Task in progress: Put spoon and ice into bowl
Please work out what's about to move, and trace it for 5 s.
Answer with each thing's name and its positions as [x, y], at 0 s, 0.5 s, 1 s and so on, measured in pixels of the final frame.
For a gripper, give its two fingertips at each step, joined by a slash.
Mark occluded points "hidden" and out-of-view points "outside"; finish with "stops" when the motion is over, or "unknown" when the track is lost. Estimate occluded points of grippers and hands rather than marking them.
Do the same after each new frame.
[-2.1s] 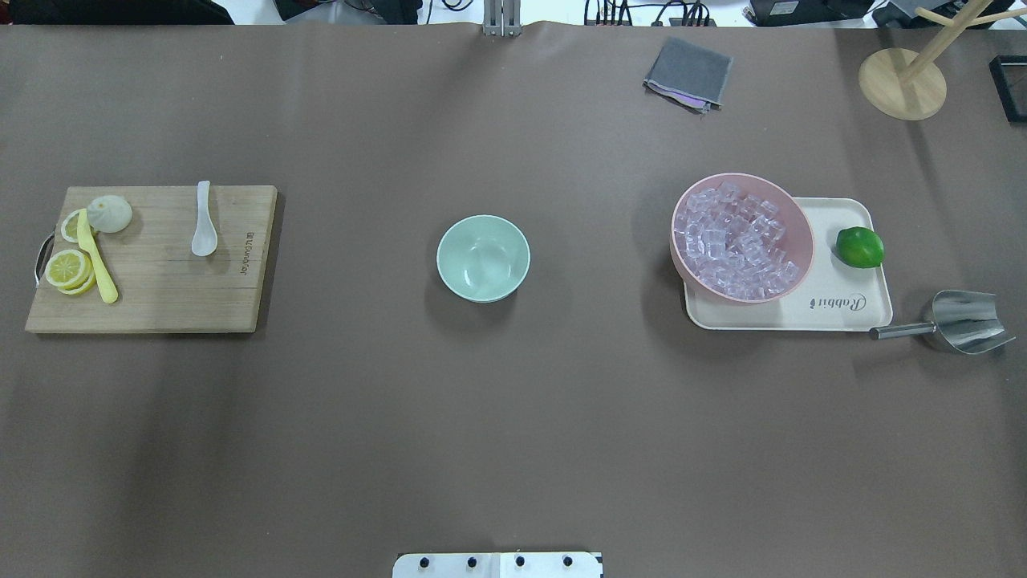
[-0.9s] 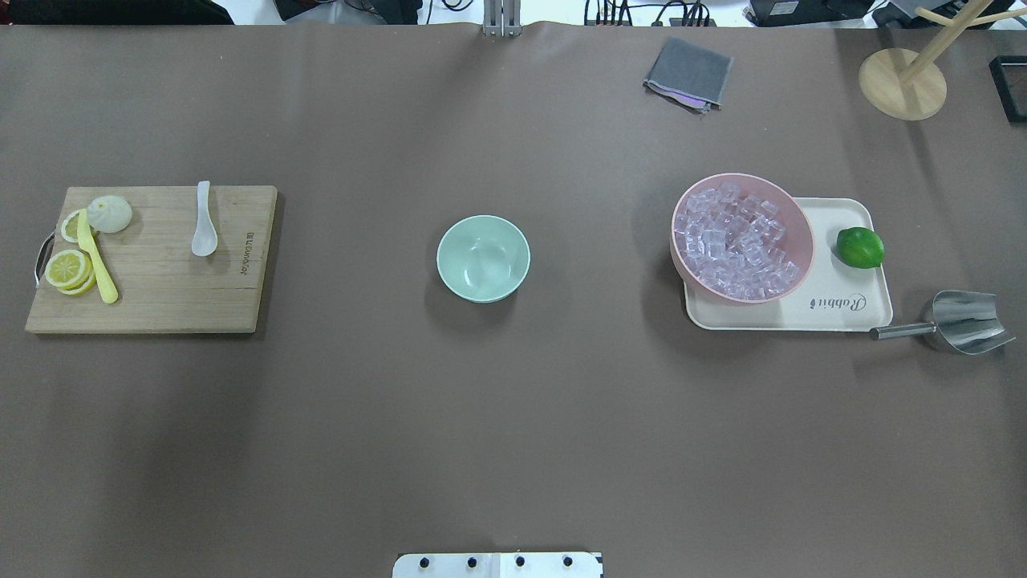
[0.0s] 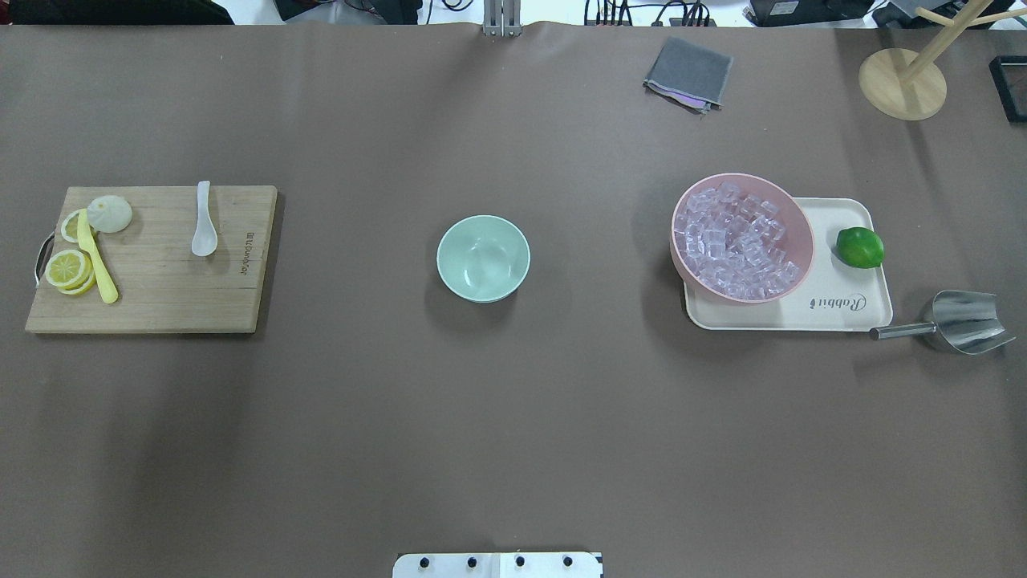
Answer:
white ceramic spoon: [204, 223] [204, 223] [204, 223] [204, 223] [204, 223] [206, 224] [218, 220] [299, 220] [426, 239] [452, 248] [461, 248]
robot's left gripper: outside outside [42, 221]/[102, 216] [161, 218]/[203, 213] [188, 217]/[221, 213] [197, 221]/[225, 218] [206, 220]/[219, 219] [297, 202]/[311, 199] [422, 234]/[435, 229] [455, 257]/[473, 250] [439, 257]/[493, 237]
robot's right gripper: outside outside outside [989, 232]/outside [902, 228]/[954, 232] [881, 232]/[936, 237] [878, 232]/[933, 237] [851, 226]/[906, 232] [792, 232]/[850, 237] [780, 236]/[838, 240] [759, 239]/[817, 240]

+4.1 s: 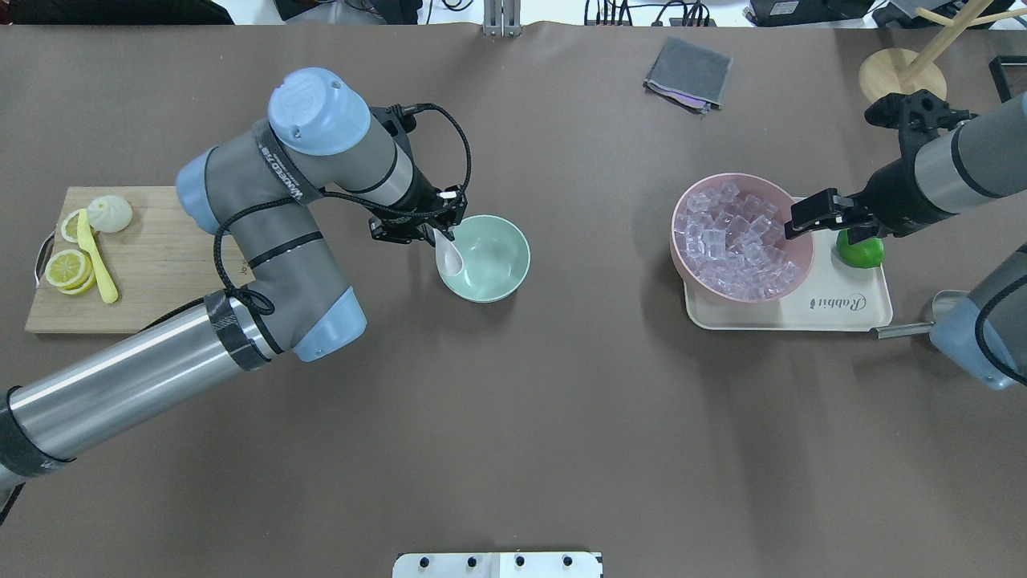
white ceramic spoon: [444, 247] [454, 248] [463, 248] [472, 249] stops
clear ice cube: [753, 254] [753, 254] [753, 254] [753, 254] [753, 254] [753, 254] [753, 254] [753, 255] [749, 252] [711, 230] [607, 230]
robot's left gripper: [436, 241]/[449, 237] [452, 258]/[479, 248] [437, 255]/[493, 235] [427, 251]/[483, 230] [421, 251]/[477, 230] [387, 232]/[443, 210] [327, 217]/[384, 194] [306, 213]/[363, 189] [295, 198]/[353, 174] [218, 155]/[275, 129] [95, 176]/[147, 160]
robot's right gripper: [788, 233]/[847, 238] [776, 236]/[834, 239] [753, 238]/[810, 239] [745, 240]/[784, 241] [745, 246]/[781, 246] [744, 251]/[780, 251] [744, 254]/[775, 255] [745, 256]/[769, 256] [742, 251]/[756, 251] [714, 226]/[728, 227] [592, 221]/[607, 226]

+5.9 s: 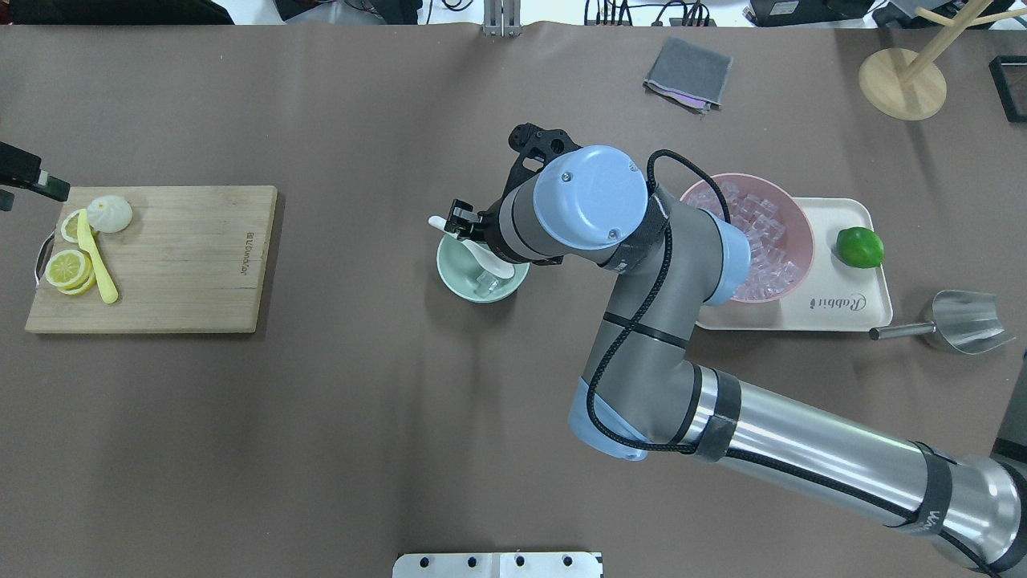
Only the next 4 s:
robot's left gripper: [13, 202]/[65, 194] outside/[46, 199] outside outside outside outside outside outside outside
robot's right gripper: [468, 234]/[512, 250] [601, 218]/[662, 233] [852, 218]/[911, 210] outside outside outside stops

